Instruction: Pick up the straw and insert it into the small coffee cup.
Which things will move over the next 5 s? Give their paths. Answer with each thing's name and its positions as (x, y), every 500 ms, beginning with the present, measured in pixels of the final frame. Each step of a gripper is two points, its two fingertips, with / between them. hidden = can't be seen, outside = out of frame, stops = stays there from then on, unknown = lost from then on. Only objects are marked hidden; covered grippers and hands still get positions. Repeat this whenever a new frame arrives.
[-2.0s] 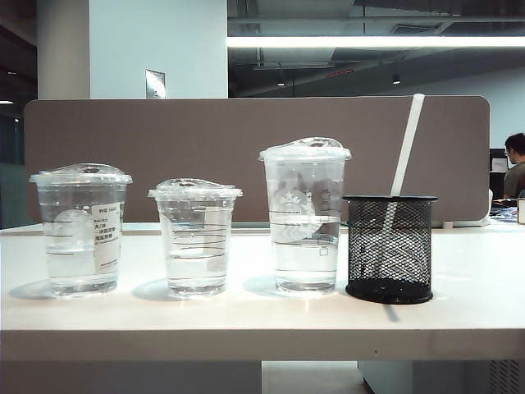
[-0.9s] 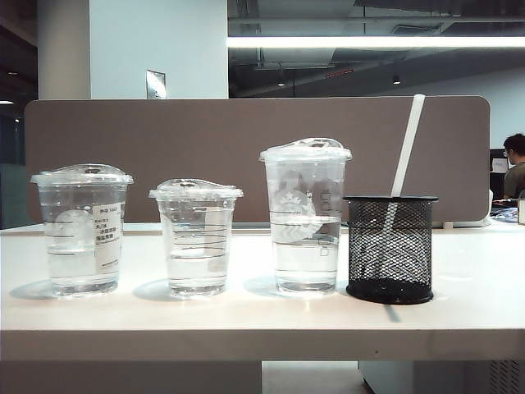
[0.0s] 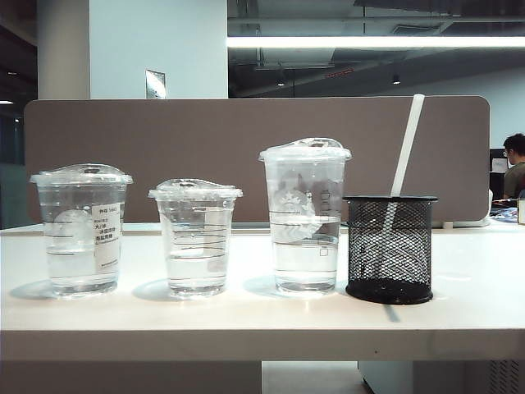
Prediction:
white straw: (396, 190) (396, 190) (396, 190) (396, 190) (396, 190) (396, 190) (396, 190) (396, 190) (397, 188) (400, 186) (412, 187)
robot's right gripper: outside outside outside outside (520, 195)/(521, 195) (511, 224)/(513, 224) (423, 211)/(440, 214) (400, 184)/(428, 191) (382, 162)/(395, 165) (373, 153)/(378, 154) (363, 167)/(389, 171)

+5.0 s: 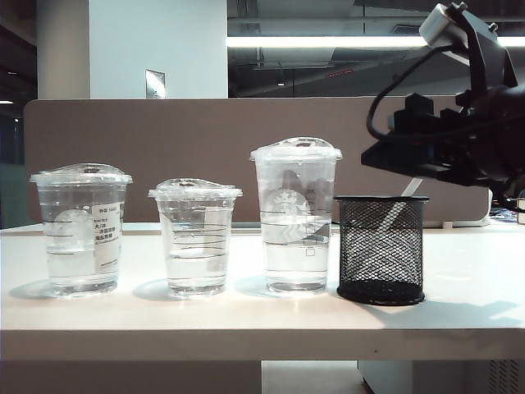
white straw: (412, 187) (412, 187) (410, 185) (412, 183) (404, 77) (334, 1) (240, 37) (223, 86) (210, 80) (206, 83) (204, 111)
robot's right gripper: (362, 165)/(389, 169) (375, 177)/(403, 180) (393, 181)/(405, 182) (402, 182)/(403, 182) (409, 130)/(411, 130) outside (232, 19)/(233, 20) (223, 56)/(224, 56) (204, 44)/(205, 44) (206, 54)/(207, 55) (190, 78)/(215, 84)

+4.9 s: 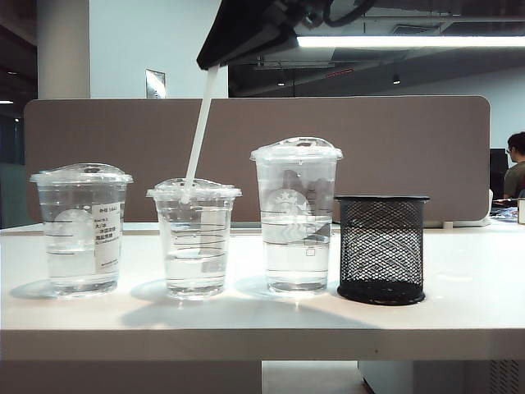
white straw: (206, 99) (197, 148) (189, 188) stops
robot's right gripper: (202, 74)/(207, 75) outside/(223, 2) outside outside (382, 75)/(383, 75) (393, 137)/(394, 137) (455, 138)/(456, 138) outside outside stops

